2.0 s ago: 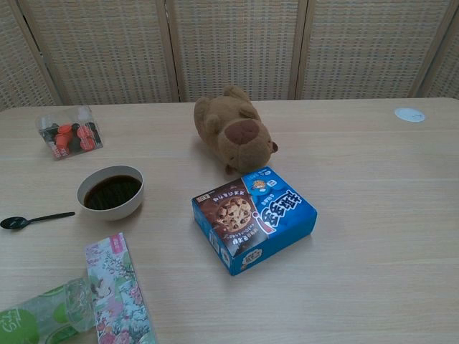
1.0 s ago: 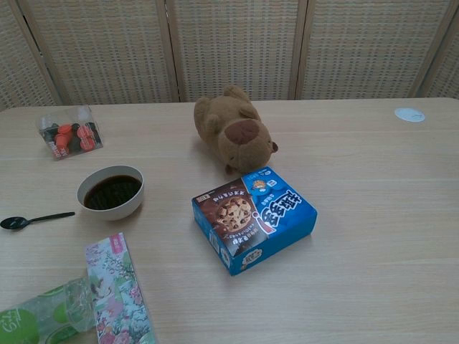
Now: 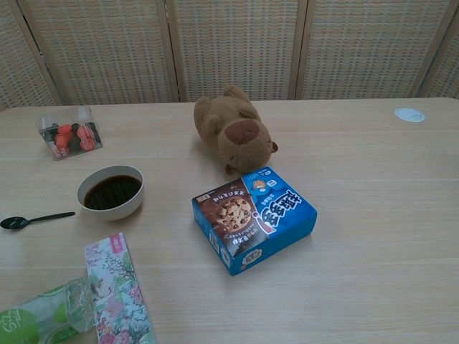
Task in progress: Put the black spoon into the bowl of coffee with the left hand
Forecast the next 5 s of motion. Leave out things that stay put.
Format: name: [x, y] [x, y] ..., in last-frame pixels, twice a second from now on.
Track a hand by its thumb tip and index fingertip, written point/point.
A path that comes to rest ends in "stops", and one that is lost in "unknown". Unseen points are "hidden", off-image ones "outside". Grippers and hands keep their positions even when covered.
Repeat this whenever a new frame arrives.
black plastic spoon: [34, 220] [37, 219] [44, 219] [47, 219] [49, 219] [57, 219] [60, 219] [60, 219] [57, 220] [42, 227] [24, 241]
left robot hand: outside [0, 247]/[8, 219] [0, 252]/[21, 224] [0, 249]/[28, 222] [2, 253]/[39, 229] [9, 248]/[58, 229] [18, 234]/[63, 214] [29, 226]/[69, 208] [29, 231]/[69, 212] [2, 242]/[47, 223] [0, 232]/[26, 209]

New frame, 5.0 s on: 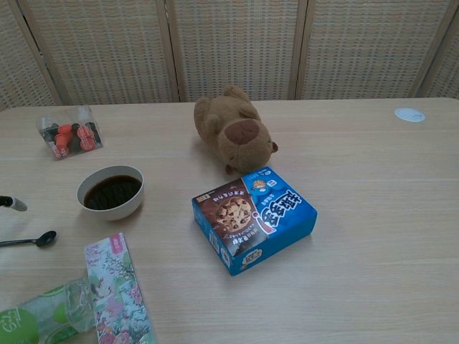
black plastic spoon: [24, 241] [24, 241] [24, 241] [24, 241] [24, 241] [24, 241] [24, 241] [25, 242] [25, 243] [30, 224] [39, 185]
left robot hand: [0, 232]/[26, 209] [0, 219]/[3, 186] [0, 238]/[1, 216] [0, 246]/[10, 229] [11, 244]/[22, 232] [10, 248]/[18, 238] [11, 249]/[17, 240] [13, 249]/[17, 241] [14, 248]/[17, 241] [19, 226]/[21, 219] [30, 186]/[32, 180]

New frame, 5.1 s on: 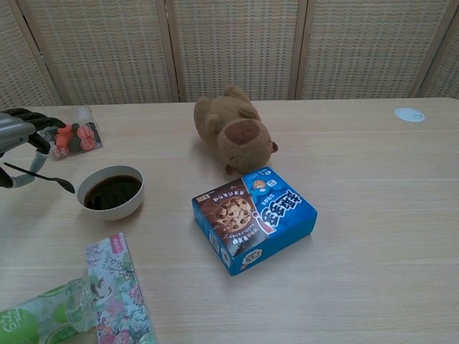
black plastic spoon: [42, 177] [68, 158] [101, 173] [117, 178] [119, 178] [113, 180] [115, 180] [113, 180] [117, 180] [112, 179] [111, 180]
left robot hand: [33, 178]/[34, 171] [58, 155]/[62, 148] [89, 162]/[94, 157] [108, 169]/[113, 164] [110, 170]/[115, 165] [103, 172]/[108, 167] [108, 173]/[113, 168] [106, 174]/[111, 169] [110, 174]/[115, 169] [103, 171]/[108, 165] [94, 167]/[121, 149]

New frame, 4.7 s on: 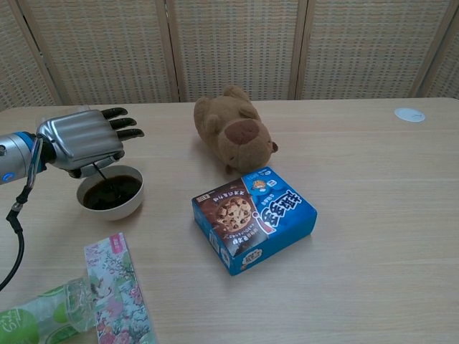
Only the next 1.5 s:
black plastic spoon: [105, 179] [114, 180] stops
left robot hand: [95, 170]/[100, 164] [93, 166]/[135, 139] [58, 146]/[99, 100] outside

